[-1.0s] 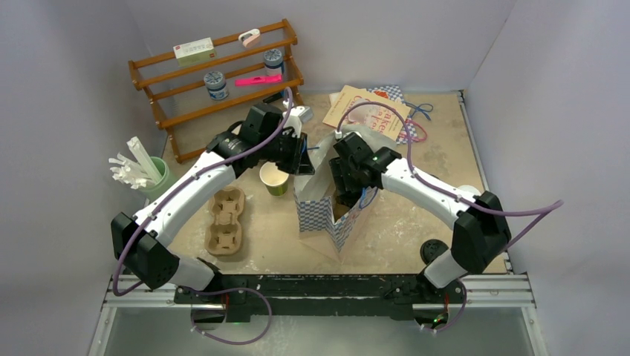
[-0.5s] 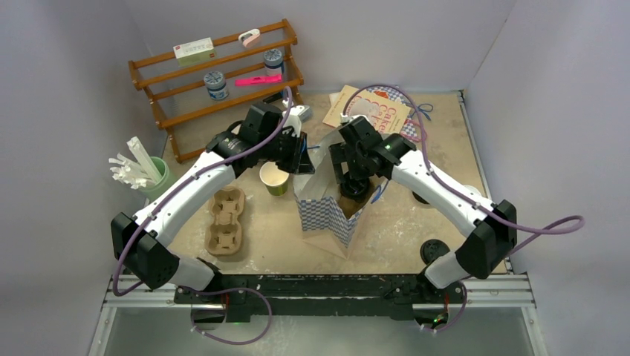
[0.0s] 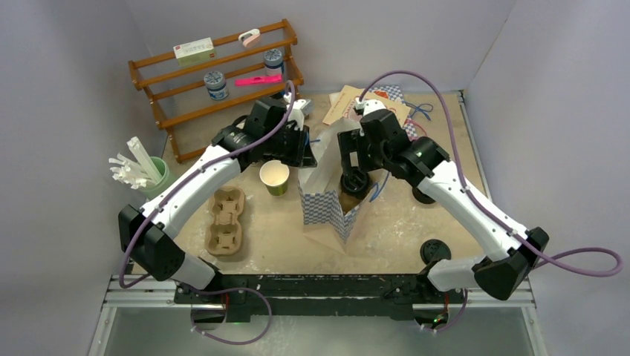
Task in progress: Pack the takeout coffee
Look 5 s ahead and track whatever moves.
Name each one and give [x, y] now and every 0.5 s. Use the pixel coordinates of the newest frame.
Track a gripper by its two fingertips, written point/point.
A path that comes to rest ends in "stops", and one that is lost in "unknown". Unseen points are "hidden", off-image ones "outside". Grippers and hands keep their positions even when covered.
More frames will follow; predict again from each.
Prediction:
white wrapped straw: [139, 173] [139, 173] hidden hidden hidden hidden hidden hidden [143, 147] [173, 43] [258, 64]
robot's left gripper: [315, 163]/[317, 163] [303, 148]/[327, 152] [256, 144]/[281, 144] [158, 137]/[173, 129] [127, 148]/[132, 143] [129, 145]/[134, 142] [131, 143]/[132, 142] [115, 131]/[116, 130] [98, 96]/[99, 94] [127, 15]/[127, 14] [259, 2]/[260, 2]
robot's right gripper: [344, 162]/[375, 154] [353, 141]/[387, 134] [354, 137]/[388, 130] [351, 124]/[384, 118] [342, 123]/[374, 117] [341, 124]/[372, 118] [338, 126]/[370, 120] [337, 129]/[367, 123] [336, 128]/[367, 122] [346, 124]/[377, 119] [386, 111]/[423, 113]

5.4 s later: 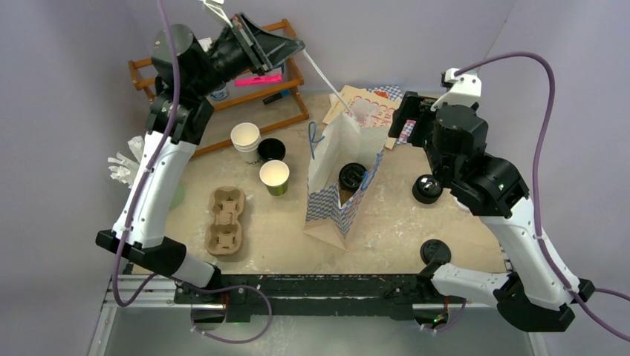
white wrapped straw: [327, 82] [336, 133] [342, 182] [340, 195] stops
robot's left gripper: [302, 42]/[303, 42] [323, 108]/[324, 108] [342, 140]/[359, 145] [313, 110]/[340, 123] [230, 108]/[264, 107] [193, 154]/[223, 140] [189, 178]/[218, 164] [185, 184]/[213, 173] [194, 171]/[223, 166] [206, 167]/[234, 166] [209, 164]/[238, 165]
robot's right gripper: [397, 110]/[435, 115] [397, 107]/[435, 111] [396, 110]/[435, 114] [394, 124]/[431, 125] [388, 143]/[424, 144] [420, 147]/[452, 159] [406, 158]/[435, 166] [403, 158]/[430, 163] [398, 162]/[423, 163] stops

